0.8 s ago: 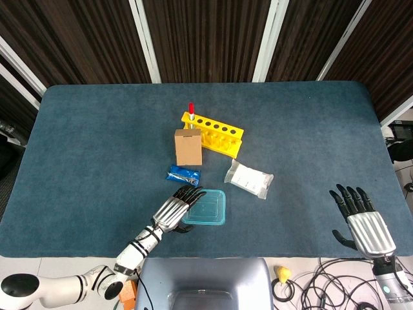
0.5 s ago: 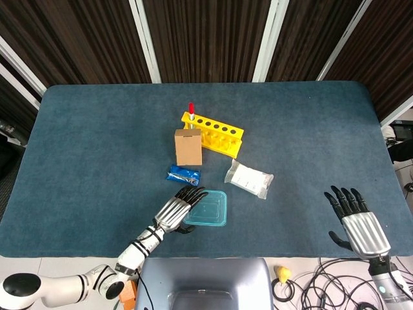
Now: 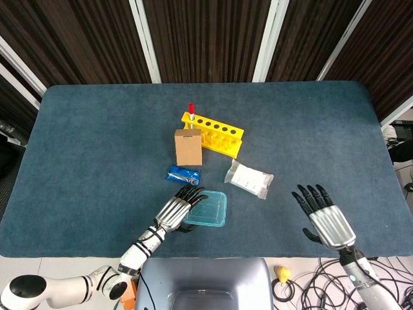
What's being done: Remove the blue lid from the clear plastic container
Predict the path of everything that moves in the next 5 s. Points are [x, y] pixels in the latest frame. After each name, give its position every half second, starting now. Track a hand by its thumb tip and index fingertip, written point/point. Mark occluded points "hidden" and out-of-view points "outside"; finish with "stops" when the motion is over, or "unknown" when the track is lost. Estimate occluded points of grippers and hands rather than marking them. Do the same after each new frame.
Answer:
right robot hand: [304, 229]/[292, 192] [266, 229]/[254, 204] [232, 232]/[222, 214] [223, 230]/[215, 214] [221, 231]/[214, 214] [218, 231]/[211, 214] [217, 230]/[211, 212] [217, 228]/[212, 209] [218, 225]/[212, 207] [214, 221]/[208, 203] [217, 225]/[210, 208]

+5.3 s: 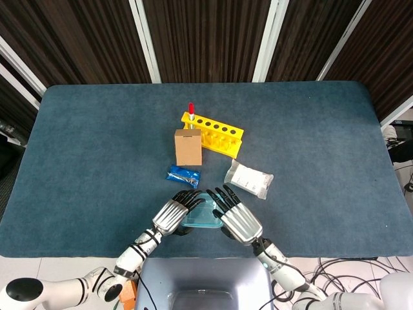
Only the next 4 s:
blue translucent lid: [203, 210] [203, 210] [202, 209] [201, 209] [201, 210] [201, 211] [202, 210] [213, 204] [248, 201]
left robot hand: [192, 229]/[205, 200] [192, 229]/[205, 200] [191, 229]/[204, 200] [190, 229]/[203, 200] [189, 230]/[203, 201] [189, 231]/[203, 202] [188, 231]/[201, 199] [179, 217]/[190, 183] [158, 212]/[167, 178]
right robot hand: [221, 228]/[214, 211] [217, 227]/[210, 210] [216, 225]/[209, 207] [214, 223]/[209, 205] [212, 225]/[206, 207] [211, 226]/[205, 211] [213, 226]/[207, 212] [228, 227]/[220, 212] [259, 222]/[253, 208]

